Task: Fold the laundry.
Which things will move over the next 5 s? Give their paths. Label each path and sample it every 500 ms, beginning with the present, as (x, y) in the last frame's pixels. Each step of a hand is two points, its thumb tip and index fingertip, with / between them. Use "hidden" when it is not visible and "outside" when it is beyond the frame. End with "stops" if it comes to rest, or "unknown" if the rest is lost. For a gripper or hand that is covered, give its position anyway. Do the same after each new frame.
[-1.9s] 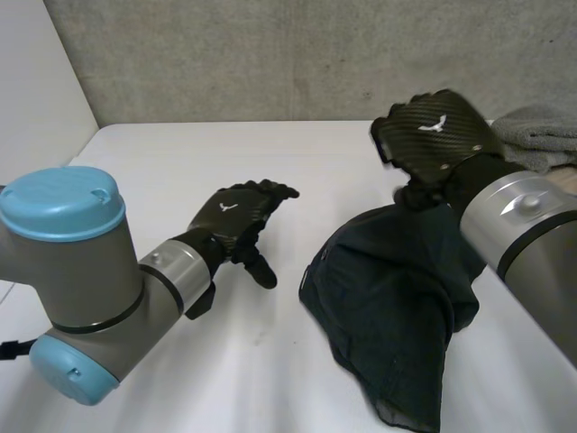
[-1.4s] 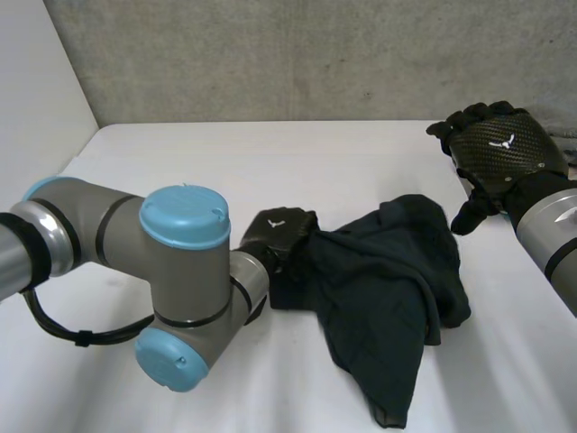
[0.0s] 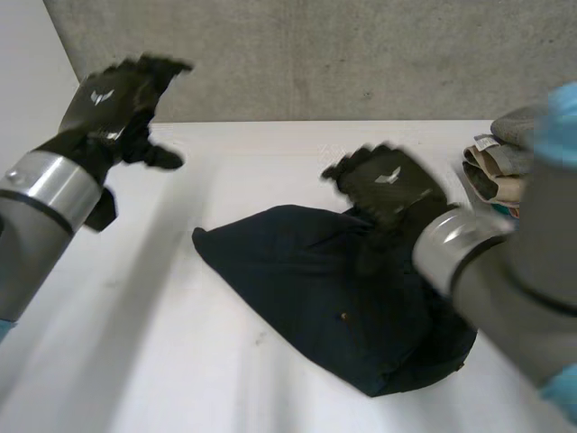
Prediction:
dark navy shorts: (347, 293) (347, 286) (342, 263) (299, 102) (288, 206) (289, 254) (292, 105) (288, 144) (279, 309) (271, 309) (267, 309)
left robot hand: (179, 163)/(190, 67) (173, 229)/(190, 151) (202, 214)/(213, 187) outside outside (194, 404)/(210, 377) outside outside (167, 404)/(183, 374) (187, 304)/(209, 264) (183, 250)/(199, 221)
right robot hand: (362, 269)/(324, 175) (335, 244)/(318, 201) (329, 201)/(311, 167) outside outside (383, 361)/(373, 343) outside outside (389, 343)/(380, 322) (379, 342)/(363, 318) (373, 341)/(356, 316)

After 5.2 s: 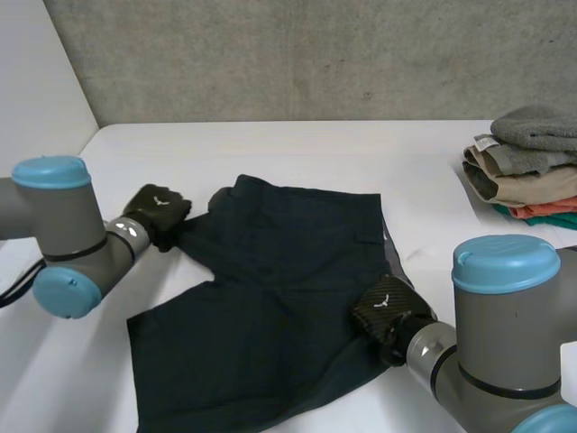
dark navy shorts: (266, 309) (257, 305) (253, 297) (262, 302) (291, 304) (296, 264) (303, 261) (311, 264) (317, 270) (317, 276) (316, 277)
left robot hand: (174, 242)/(186, 223) (157, 278)/(172, 255) (166, 375)/(191, 337) (166, 406)/(178, 380) (186, 339)/(200, 330) (203, 206)/(222, 174) (204, 229)/(230, 171) (196, 259)/(220, 180) (238, 269)/(268, 184) (293, 277)/(323, 207) (258, 267)/(285, 189)
right robot hand: (372, 341)/(355, 316) (357, 331)/(339, 303) (346, 287)/(328, 258) (370, 305)/(355, 276) (399, 331)/(390, 308) (395, 227)/(379, 196) (372, 249)/(350, 206) (294, 279)/(272, 242) (302, 279)/(282, 226) (371, 272)/(356, 196) (355, 280)/(346, 215)

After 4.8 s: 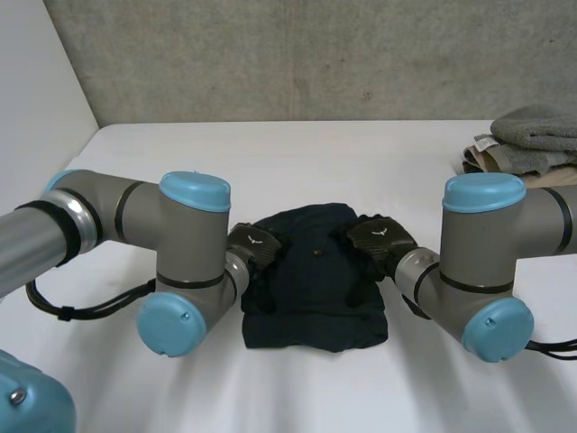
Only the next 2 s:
dark navy shorts: (316, 278) (316, 276) (326, 252) (399, 144) (472, 35)
left robot hand: (270, 308)/(285, 248) (254, 250)/(302, 149) (279, 337)/(370, 213) (278, 299)/(361, 169) (277, 262)/(352, 125)
right robot hand: (352, 302)/(341, 237) (347, 263)/(344, 204) (302, 289)/(317, 248) outside outside

